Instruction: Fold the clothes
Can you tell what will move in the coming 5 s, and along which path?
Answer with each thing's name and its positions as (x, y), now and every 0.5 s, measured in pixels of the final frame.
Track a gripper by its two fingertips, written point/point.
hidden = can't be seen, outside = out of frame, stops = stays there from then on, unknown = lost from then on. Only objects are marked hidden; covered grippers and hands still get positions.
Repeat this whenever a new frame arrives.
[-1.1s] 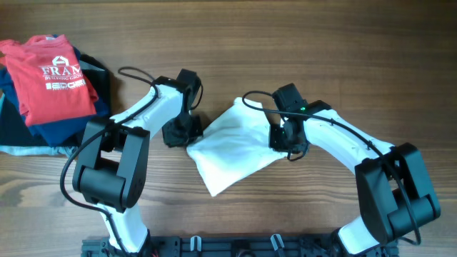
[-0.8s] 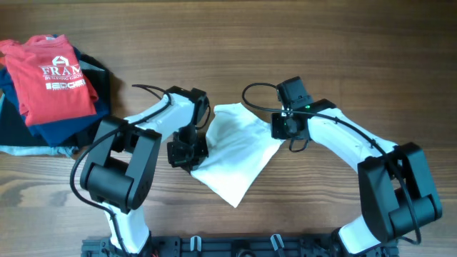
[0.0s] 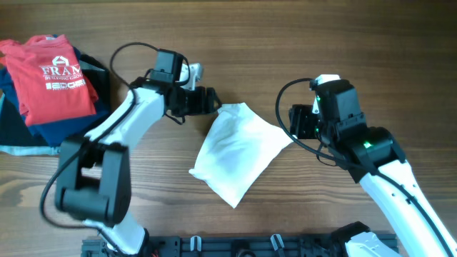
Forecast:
white folded garment: (239, 152) (209, 128) (152, 82) (71, 51) (44, 52) (40, 61) (38, 64) (28, 73) stops
robot's left gripper: (196, 106)/(219, 104) (243, 144)/(247, 144) (181, 85)/(182, 85) (38, 33)/(39, 33) outside/(2, 47) outside outside outside/(10, 51) outside/(1, 31) (86, 58)/(118, 43) (117, 116)/(152, 103)
robot's right gripper: (292, 112)/(318, 112) (294, 117)/(320, 118) (295, 118)/(322, 118) (297, 120)/(323, 121) (297, 120)/(323, 121) (297, 120)/(323, 121) (296, 122)/(323, 122) (297, 123)/(323, 124) (294, 119)/(324, 120) (316, 86)/(352, 93) (320, 108)/(357, 113)

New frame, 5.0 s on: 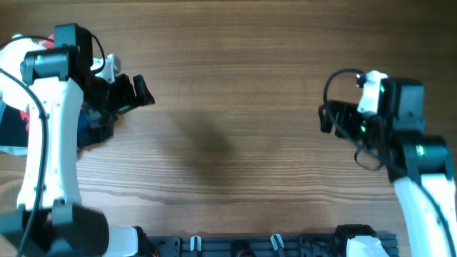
robot's left gripper: (117, 117)/(152, 103) (113, 136)/(153, 130) (113, 137)/(153, 132) (113, 137)/(153, 132) (112, 137)/(153, 132) (113, 137)/(153, 132) (113, 137)/(153, 132) (110, 157)/(153, 154) (120, 138)/(159, 139) stops
robot's right gripper: (321, 110)/(358, 115) (338, 134)/(378, 138) (337, 135)/(377, 139) (335, 145)/(375, 146) (326, 128)/(364, 122) (307, 140)/(344, 127) stops

